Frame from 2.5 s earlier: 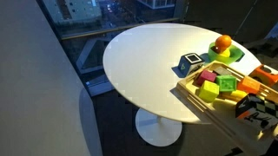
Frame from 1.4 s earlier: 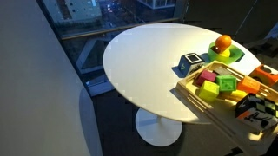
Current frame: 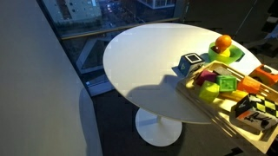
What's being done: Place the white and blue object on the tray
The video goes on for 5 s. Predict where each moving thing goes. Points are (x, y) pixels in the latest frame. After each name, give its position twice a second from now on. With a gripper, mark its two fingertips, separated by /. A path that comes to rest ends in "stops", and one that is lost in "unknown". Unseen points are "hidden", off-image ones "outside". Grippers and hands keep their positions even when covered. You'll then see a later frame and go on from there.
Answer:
gripper: outside/(267, 32) (249, 31)/(233, 38) (245, 32)/(229, 39) (239, 31)/(224, 37) (228, 34)/(212, 39) (215, 39)/(199, 44) (204, 47)/(189, 51) (198, 51)/(183, 56) (196, 53)/(182, 59) (197, 53)/(182, 59) (198, 55)/(184, 61)

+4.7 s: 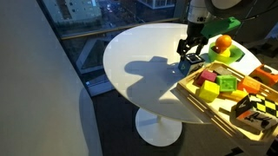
blue and white soft cube: (192, 65) (193, 65) (193, 63) (196, 59) (205, 53) (215, 51) (229, 55) (231, 59) (233, 63) stops
gripper: (197, 54)/(183, 60) (199, 55)/(184, 61) (195, 57)/(188, 60) (196, 52)/(192, 54) (202, 45)/(199, 46) (218, 43)/(214, 44) (231, 50)/(228, 51) (233, 57)/(230, 59) (240, 51)/(227, 57) (245, 41)/(227, 48) (249, 32)/(231, 38)

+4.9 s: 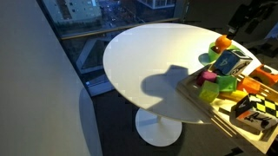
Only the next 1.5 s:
gripper: (247, 33)/(230, 39) (263, 28)/(245, 32) outside/(263, 21) unknown

